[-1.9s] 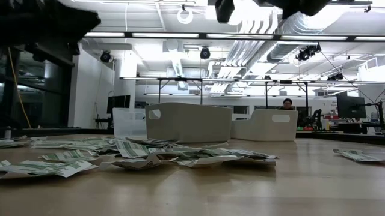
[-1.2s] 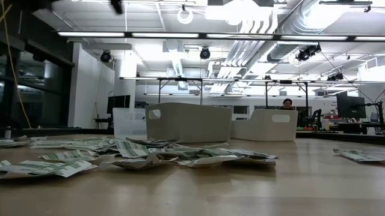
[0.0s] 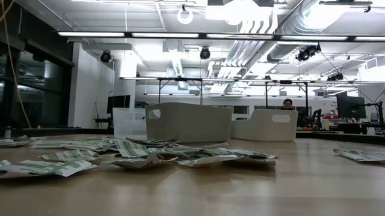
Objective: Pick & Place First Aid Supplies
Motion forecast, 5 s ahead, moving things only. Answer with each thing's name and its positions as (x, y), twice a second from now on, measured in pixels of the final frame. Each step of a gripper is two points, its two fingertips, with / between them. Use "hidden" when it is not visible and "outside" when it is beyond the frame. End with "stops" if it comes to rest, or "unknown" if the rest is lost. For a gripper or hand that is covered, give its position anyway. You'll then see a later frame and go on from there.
small bandage packet: hidden hidden hidden hidden hidden (171, 46) (161, 65) (144, 98) (141, 105) (137, 128) (136, 133)
robot's left gripper: outside outside outside outside outside (177, 3)/(177, 3) (153, 61)/(153, 61) (140, 89)/(140, 89) (139, 95)/(141, 92) (146, 74)/(150, 66) (153, 29)/(151, 20)
robot's right gripper: outside outside outside outside outside outside outside outside outside (229, 4)/(230, 8) (261, 19)/(262, 23)

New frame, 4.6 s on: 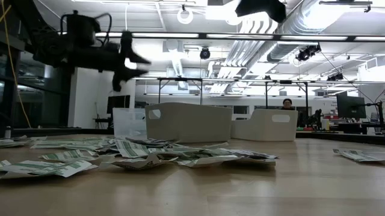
green and white bandage packet: (362, 155) (362, 155) (362, 155) (362, 155) (363, 155) (371, 155) (347, 146) (275, 127) (206, 84) (190, 72) (193, 77)
robot's left gripper: (150, 63)/(152, 55) (153, 25)/(149, 15) outside outside outside outside outside (151, 44)/(145, 34) (141, 64)/(139, 58) (133, 65)/(130, 60) (133, 63)/(128, 58)
robot's right gripper: (234, 12)/(235, 16) (270, 19)/(270, 24) (350, 65)/(343, 74) outside/(375, 132) outside/(370, 164) outside outside (266, 113)/(266, 113) (205, 66)/(205, 66) (190, 55)/(190, 55) (200, 56)/(200, 56)

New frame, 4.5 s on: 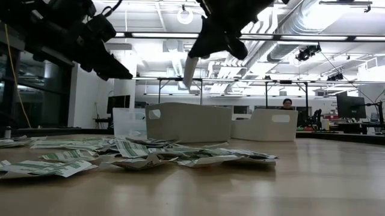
green and white bandage packet: (190, 72) (193, 77) (197, 81) (196, 99) (197, 108) hidden hidden hidden hidden hidden hidden
robot's left gripper: (133, 65)/(130, 60) (133, 63)/(128, 58) (124, 54)/(121, 47) (113, 42)/(107, 33) (110, 42)/(103, 34) (110, 42)/(103, 34) (110, 42)/(103, 34) (110, 43)/(103, 35) (109, 46)/(102, 38) (109, 48)/(102, 41) (108, 49)/(101, 42)
robot's right gripper: (190, 55)/(190, 55) (200, 56)/(200, 56) (193, 70)/(193, 70) (192, 90)/(192, 90) (192, 98)/(192, 98) (191, 98)/(197, 99) (207, 63)/(213, 66) (249, 79)/(252, 83) (251, 101)/(246, 107) (246, 135)/(238, 134) (251, 160)/(243, 157)

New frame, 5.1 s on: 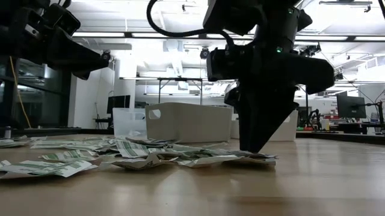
green and white bandage packet: (253, 155) (254, 153) (255, 151) (253, 107) (254, 47) (230, 50) (213, 72) (207, 95) (202, 100) hidden hidden
green and white bandage packet: (205, 146) (201, 145) (197, 144) stops
robot's right gripper: (254, 167)/(246, 163) (256, 172)/(254, 171) (252, 157)/(252, 157) (258, 104)/(258, 104) (262, 45)/(262, 45) (228, 51)/(228, 51) (214, 73)/(214, 73) (211, 101)/(211, 101) (204, 100)/(204, 100) (203, 99)/(207, 102) (199, 73)/(202, 77)

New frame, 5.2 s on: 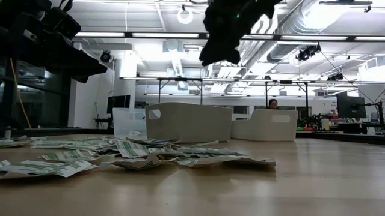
green and white bandage packet: (196, 144) (196, 144) (196, 144) (196, 144) (196, 144) (196, 144) (191, 145) (189, 145) (185, 117) (180, 89) (177, 67)
robot's right gripper: (199, 59)/(202, 64) (211, 41)/(212, 49) (214, 75)/(222, 85) (224, 115)/(233, 122) (214, 135)/(226, 145) (206, 132)/(222, 146) (192, 137)/(208, 153) (203, 149)/(208, 153) (203, 146)/(204, 146) (196, 80)/(196, 80) (196, 56)/(196, 56)

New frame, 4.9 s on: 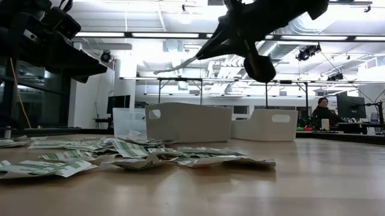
green and white bandage packet: (177, 67) (181, 73) (193, 94) (193, 107) hidden hidden hidden hidden hidden hidden hidden
green and white bandage packet: (203, 151) (203, 151) (203, 151) (203, 151) (203, 151) (203, 151) (203, 151) (203, 151) (203, 150) (201, 139) (198, 116)
robot's right gripper: (196, 56)/(196, 56) (195, 63)/(195, 63) (206, 86)/(206, 86) (204, 97)/(205, 98) (201, 87)/(208, 94) (218, 73)/(221, 82) (223, 90)/(227, 95) (208, 115)/(218, 119) (213, 141)/(221, 142) (217, 165)/(225, 163) (221, 166)/(221, 166)

